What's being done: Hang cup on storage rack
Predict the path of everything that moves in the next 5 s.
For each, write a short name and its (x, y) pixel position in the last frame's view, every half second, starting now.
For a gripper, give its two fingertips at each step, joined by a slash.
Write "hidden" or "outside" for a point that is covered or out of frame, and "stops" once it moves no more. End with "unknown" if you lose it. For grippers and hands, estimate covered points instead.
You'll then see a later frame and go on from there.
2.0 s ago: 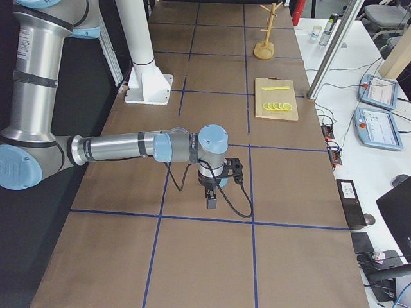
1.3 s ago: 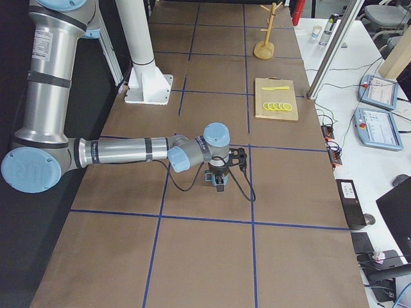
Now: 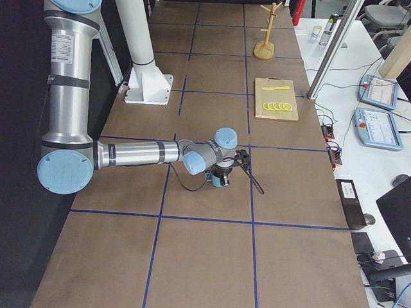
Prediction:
blue cup with yellow interior: (220, 178) (220, 177) (220, 161) (221, 135) (223, 110) (221, 95) (219, 91) (218, 88) stops
robot's right gripper: (221, 178)/(223, 186) (222, 179)/(222, 180) (224, 161)/(224, 162) (223, 134)/(223, 134) (220, 113)/(220, 113) (217, 96)/(216, 96) (217, 89)/(216, 90) (213, 90)/(213, 90) (211, 90)/(210, 90) (211, 89)/(210, 90) (216, 79)/(208, 85)

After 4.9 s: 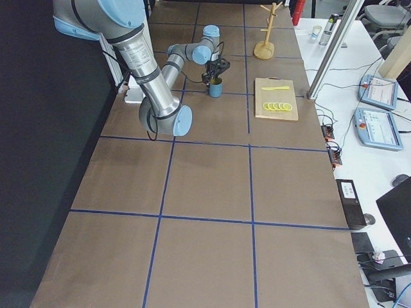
robot's left gripper: outside outside outside outside outside outside (240, 9)/(234, 13) (236, 30)/(226, 32) (230, 45)/(220, 47) (221, 59)/(210, 61) (211, 70)/(200, 73)
robot's right gripper: (215, 82)/(208, 88) (221, 78)/(215, 88) (234, 112)/(234, 126) (230, 151)/(234, 169) (224, 173)/(228, 193) (215, 187)/(215, 208) (215, 185)/(215, 207) stops

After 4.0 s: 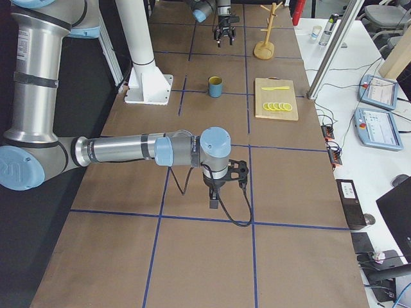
blue cup with yellow interior: (215, 87) (215, 87) (215, 87) (215, 87) (215, 87) (215, 87) (215, 87) (215, 87) (216, 86) (220, 82) (229, 75)
robot's left gripper: (230, 46)/(219, 48) (220, 60)/(209, 62) (210, 71)/(199, 74) (209, 79)/(198, 83) (212, 80)/(201, 84) (215, 79)/(204, 84) (215, 81)/(205, 86) (214, 83)/(207, 86) (212, 84)/(210, 85) (213, 82)/(211, 82) (225, 74)/(223, 74)

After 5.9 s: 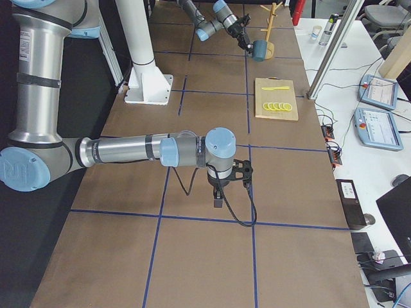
blue cup with yellow interior: (259, 51) (273, 33) (280, 24) (280, 21) (278, 20) (275, 18) stops
robot's left gripper: (250, 54)/(251, 53) (265, 37)/(267, 35) (275, 25)/(277, 22) (276, 17)/(278, 14) (273, 17)/(275, 14) (270, 16)/(272, 13) (268, 15)/(270, 13) (267, 16)/(269, 13) (267, 16)/(269, 13) (267, 17)/(270, 13) (263, 20)/(271, 8)

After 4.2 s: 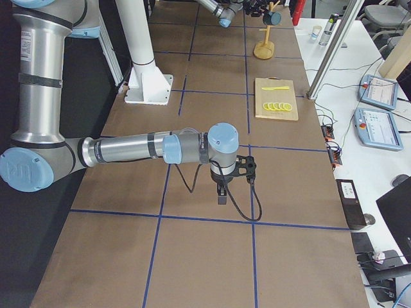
robot's left gripper: (267, 16)/(269, 13) (266, 18)/(270, 12) (263, 20)/(271, 8) (261, 15)/(270, 3) (253, 13)/outside (246, 21)/(252, 11) (247, 15)/(249, 10) (251, 15)/(248, 15) (253, 8)/(247, 15) outside/(238, 0) outside

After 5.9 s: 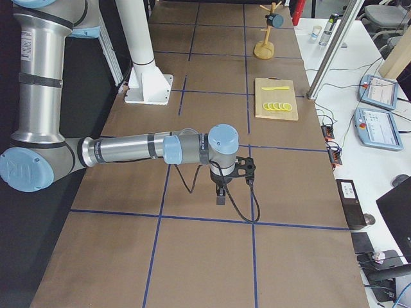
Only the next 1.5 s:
robot's left gripper: outside outside outside/(224, 2) outside/(227, 3)

